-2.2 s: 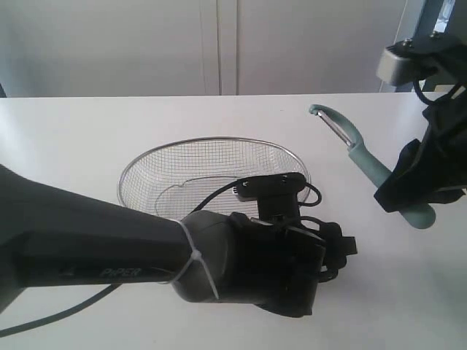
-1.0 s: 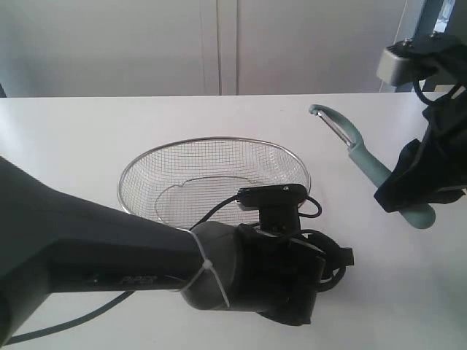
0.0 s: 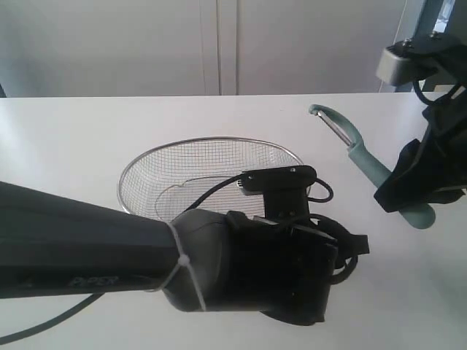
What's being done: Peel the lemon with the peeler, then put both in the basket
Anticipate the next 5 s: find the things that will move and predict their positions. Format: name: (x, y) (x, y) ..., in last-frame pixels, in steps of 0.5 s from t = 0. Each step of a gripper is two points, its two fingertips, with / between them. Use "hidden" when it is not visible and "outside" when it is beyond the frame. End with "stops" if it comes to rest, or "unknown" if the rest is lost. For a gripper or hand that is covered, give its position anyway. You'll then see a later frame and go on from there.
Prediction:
yellow lemon: hidden hidden hidden hidden hidden (225, 216) (222, 204) (166, 144) (165, 163) (163, 157) (161, 150)
teal peeler: (372, 166) (372, 166) (372, 166) (372, 166) (372, 166) (372, 166) (372, 166) (371, 164) (332, 118) (293, 137) (255, 157)
robot's left gripper: (271, 249)/(326, 239) (241, 244)/(301, 238) (208, 236)/(270, 235) (178, 219)/(236, 224) (205, 217)/(257, 236) (211, 217)/(263, 237) (210, 197)/(258, 230) (170, 141)/(198, 168) (176, 162)/(191, 195) (175, 170)/(189, 205) (167, 165)/(187, 193)
robot's right gripper: (381, 205)/(396, 194) (381, 205)/(396, 194) (381, 205)/(396, 194) (381, 205)/(396, 194) (381, 205)/(396, 194) (381, 205)/(396, 194) (381, 205)/(396, 194) (379, 202)/(394, 192) (326, 157)/(343, 156) (261, 194)/(277, 189) (240, 204)/(260, 193)

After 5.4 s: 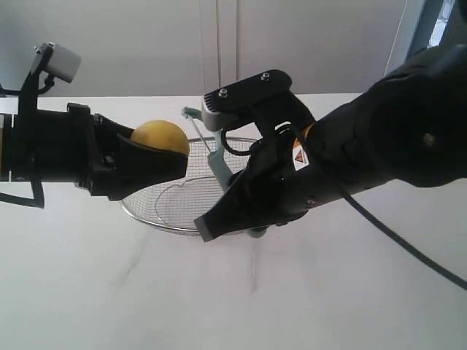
yellow lemon: (160, 145) (159, 148) (157, 152) (158, 154) (161, 155) (163, 155) (160, 154) (161, 154) (165, 154) (169, 155) (173, 156)
teal peeler: (224, 172) (223, 148) (221, 123) (236, 122) (248, 141) (223, 167) (216, 171) (245, 152) (297, 122) (348, 91) (288, 136)
robot's left gripper: (163, 151)/(190, 165) (165, 162)/(192, 173) (157, 159)/(187, 169) (157, 159)/(186, 170) (163, 162)/(191, 172) (164, 162)/(192, 172) (163, 161)/(190, 171) (156, 156)/(186, 165) (154, 155)/(185, 163) (163, 157)/(191, 167) (181, 161)/(201, 178)
robot's right gripper: (226, 213)/(246, 202) (215, 215)/(235, 203) (216, 194)/(237, 183) (245, 160)/(268, 146) (250, 181)/(270, 167) (223, 203)/(242, 191) (214, 207)/(233, 195) (213, 206)/(232, 194) (226, 150)/(250, 139) (370, 103)/(399, 92) (290, 175)/(312, 162)

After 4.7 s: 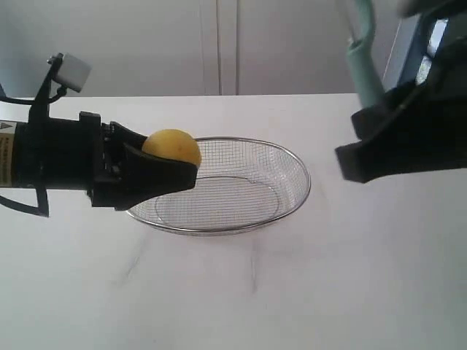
yellow lemon: (171, 155) (172, 152) (169, 144) (164, 138) (161, 136) (160, 135) (160, 135) (161, 135) (162, 135) (160, 135) (157, 135)
teal peeler: (369, 79) (265, 146) (227, 162) (220, 163) (217, 158) (231, 97) (299, 68) (280, 120) (223, 158) (209, 160) (252, 117)
robot's left gripper: (177, 160)/(199, 176) (181, 161)/(201, 178) (171, 150)/(196, 161) (167, 146)/(194, 155) (164, 143)/(192, 150) (161, 142)/(190, 149) (161, 142)/(190, 149) (163, 142)/(192, 149) (164, 142)/(193, 149) (164, 142)/(192, 149) (156, 141)/(187, 148)
robot's right gripper: (356, 127)/(384, 114) (256, 190)/(276, 177) (226, 201)/(246, 188) (222, 205)/(242, 193) (216, 199)/(236, 187) (217, 152)/(240, 140) (315, 111)/(342, 97) (277, 168)/(299, 154) (209, 199)/(230, 187) (207, 199)/(227, 187) (205, 170)/(227, 159)

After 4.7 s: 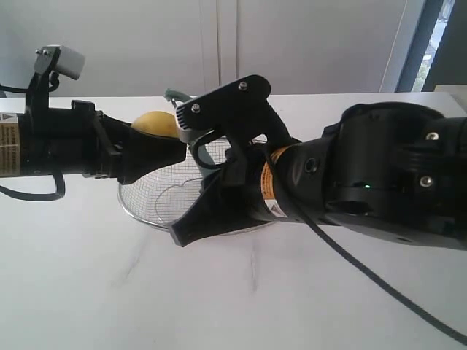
yellow lemon: (158, 135) (157, 135) (155, 135) (146, 151) (110, 120) (22, 42) (69, 99) (117, 156) stops
teal peeler: (208, 159) (282, 89) (346, 47) (311, 93) (322, 55) (287, 80) (271, 97) (255, 113) (249, 142) (249, 157) (250, 164)
robot's left gripper: (159, 142)/(189, 149) (156, 141)/(187, 148) (156, 142)/(186, 148) (142, 156)/(176, 166) (103, 125)/(144, 129) outside/(55, 52) (29, 133)/(80, 156) (98, 153)/(136, 183) stops
robot's right gripper: (204, 198)/(225, 186) (204, 134)/(230, 123) (331, 108)/(360, 98) (303, 142)/(330, 130) (314, 101)/(339, 91) (289, 119)/(309, 110) (274, 128)/(293, 120) (255, 147)/(272, 140) (248, 174)/(264, 168) (248, 194)/(263, 189) (248, 194)/(264, 190)

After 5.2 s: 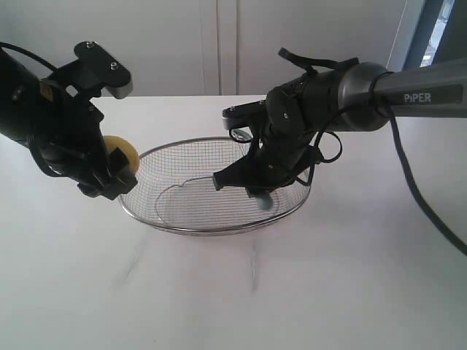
yellow lemon: (116, 157) (116, 157) (116, 157) (116, 156) (118, 153) (119, 151) (146, 135) (166, 138) (173, 152) (175, 167) (177, 182)
teal peeler: (251, 166) (252, 170) (252, 171) (246, 176) (229, 186) (212, 196) stops
robot's left gripper: (98, 153)/(135, 185) (98, 153)/(135, 185) (98, 153)/(135, 185) (98, 153)/(135, 185) (98, 153)/(135, 185) (101, 148)/(138, 179) (127, 131)/(164, 159) (151, 146)/(186, 170) (165, 169)/(198, 188) (170, 181)/(202, 198) (169, 181)/(203, 199)
robot's right gripper: (249, 195)/(265, 191) (253, 202)/(268, 196) (253, 202)/(268, 196) (252, 203)/(269, 195) (247, 194)/(272, 183) (324, 122)/(328, 119) (395, 124)/(396, 124) (398, 139)/(398, 139) (393, 134)/(393, 133) stops

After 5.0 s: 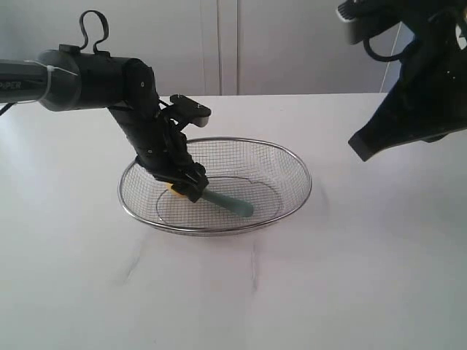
robot's left gripper: (169, 181)/(203, 199) (163, 183)/(205, 206) (167, 139)/(204, 157) (152, 106)/(154, 107) (79, 109)/(82, 110) outside outside outside outside outside outside

